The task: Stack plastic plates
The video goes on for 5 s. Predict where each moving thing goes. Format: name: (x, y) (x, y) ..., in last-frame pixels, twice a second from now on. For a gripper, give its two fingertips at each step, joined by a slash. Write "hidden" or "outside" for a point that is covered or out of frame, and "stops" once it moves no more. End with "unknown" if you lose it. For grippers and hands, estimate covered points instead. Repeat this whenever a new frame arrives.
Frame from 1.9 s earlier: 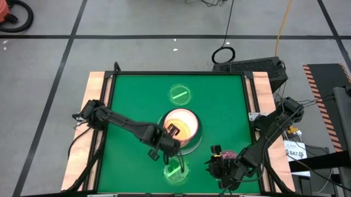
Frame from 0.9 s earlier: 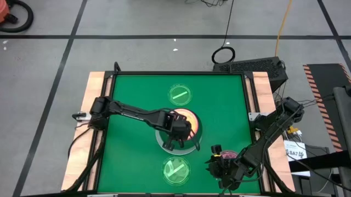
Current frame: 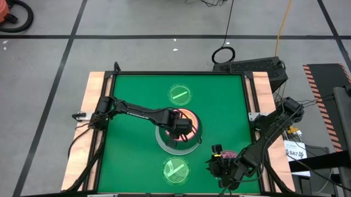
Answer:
translucent pink plate: (229, 165) (229, 165) (229, 165) (229, 165) (229, 165) (229, 165) (229, 165) (229, 164) (229, 162) (227, 160) (224, 159)
robot's left gripper: (179, 129)/(178, 134) (177, 136)/(176, 141) (171, 151)/(169, 157) (159, 150)/(158, 155) (155, 149)/(154, 155) (149, 147)/(149, 152) (151, 148)/(151, 154) stops
robot's right gripper: (206, 169)/(205, 164) (207, 169)/(206, 163) (209, 169)/(209, 164) (214, 173)/(213, 168) (224, 184)/(224, 178) (229, 190)/(229, 184) (234, 187)/(234, 182) (235, 184)/(235, 182) (234, 183)/(234, 180) (236, 178)/(235, 174) (235, 174)/(235, 171)

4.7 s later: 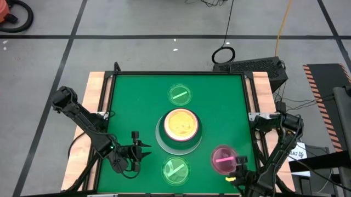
translucent pink plate: (225, 159) (224, 159) (226, 157) (227, 156) (227, 155) (223, 157) (216, 154) (210, 148) (204, 142) (198, 135) (191, 131)
robot's right gripper: (236, 176)/(236, 172) (234, 176)/(233, 173) (233, 175)/(232, 171) (232, 173)/(232, 171) (232, 170)/(232, 170) (228, 171)/(228, 171) (222, 168)/(222, 168) (217, 162)/(217, 162) (212, 155)/(212, 155) (206, 147)/(206, 147) (205, 140)/(205, 140)

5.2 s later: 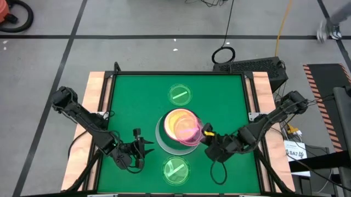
translucent pink plate: (189, 130) (182, 126) stops
robot's left gripper: (155, 143)/(155, 149) (155, 143)/(155, 149) (154, 144)/(155, 149) (153, 144)/(154, 149) (154, 143)/(154, 149) (154, 143)/(154, 149) (154, 143)/(154, 149) (154, 143)/(154, 149) (154, 144)/(154, 149) (155, 151)/(155, 157) (163, 168)/(161, 174)
robot's right gripper: (200, 141)/(200, 141) (193, 135)/(193, 135) (190, 132)/(190, 132) (188, 133)/(188, 133) (188, 133)/(188, 133) (188, 133)/(188, 133) (187, 134)/(187, 134) (187, 133)/(187, 133) (188, 136)/(187, 131) (192, 149)/(191, 145) (196, 160)/(195, 156)

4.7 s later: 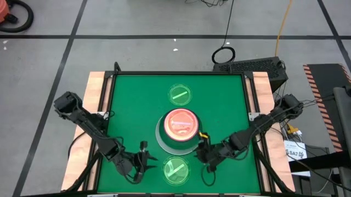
translucent green plate: (176, 171) (176, 171) (176, 171) (176, 171) (176, 170) (176, 168) (177, 168) (180, 169) (182, 164) (182, 153) (183, 145)
robot's left gripper: (158, 160)/(157, 166) (166, 171)/(163, 178) (165, 180)/(160, 189) (166, 176)/(163, 182) (167, 174)/(164, 179) (166, 176)/(166, 176) (168, 178)/(168, 178) (171, 179)/(171, 179) (171, 177)/(171, 177) (173, 163)/(173, 163) (176, 155)/(176, 155)
robot's right gripper: (193, 156)/(192, 152) (196, 161)/(196, 156) (197, 162)/(196, 158) (197, 163)/(196, 159) (197, 163)/(196, 159) (197, 163)/(196, 159) (197, 163)/(196, 159) (202, 158)/(201, 154) (208, 158)/(208, 154) (211, 160)/(211, 155) (211, 159)/(211, 155)

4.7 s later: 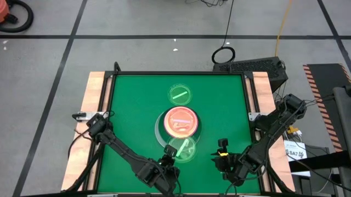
translucent green plate: (182, 148) (183, 142) (184, 136) (185, 129) (183, 124) (182, 122) stops
robot's left gripper: (175, 160)/(175, 160) (179, 149)/(179, 149) (182, 145)/(182, 145) (181, 140)/(181, 140) (183, 131)/(183, 131) (182, 131)/(182, 132) (182, 130)/(182, 134) (184, 133)/(184, 138) (181, 131)/(181, 136) (176, 119)/(176, 124) (171, 120)/(172, 125)
robot's right gripper: (211, 159)/(211, 155) (211, 160)/(211, 156) (215, 160)/(215, 156) (221, 158)/(220, 154) (222, 155)/(221, 152) (224, 154)/(223, 151) (222, 153)/(222, 149) (220, 146)/(219, 143) (213, 131)/(213, 128) (204, 118)/(203, 115) (198, 105)/(197, 102)

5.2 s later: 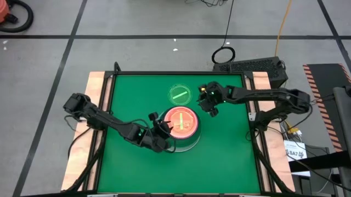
translucent green plate: (180, 95) (180, 95) (180, 95) (180, 95) (179, 94) (183, 92) (186, 90) (188, 94) (190, 104) (191, 116) (185, 121)
robot's left gripper: (171, 121)/(173, 126) (172, 123)/(175, 128) (173, 123)/(175, 128) (173, 123)/(175, 128) (173, 122)/(175, 127) (173, 122)/(175, 127) (173, 122)/(176, 127) (174, 126)/(176, 131) (174, 129)/(177, 134) (179, 127)/(182, 133) (178, 121)/(181, 126)
robot's right gripper: (197, 103)/(196, 100) (192, 100)/(191, 96) (190, 100)/(188, 95) (189, 100)/(187, 95) (189, 98)/(188, 95) (189, 97)/(189, 97) (190, 96)/(190, 96) (194, 101)/(194, 101) (197, 114)/(197, 114) (200, 124)/(200, 124) (195, 131)/(195, 131)

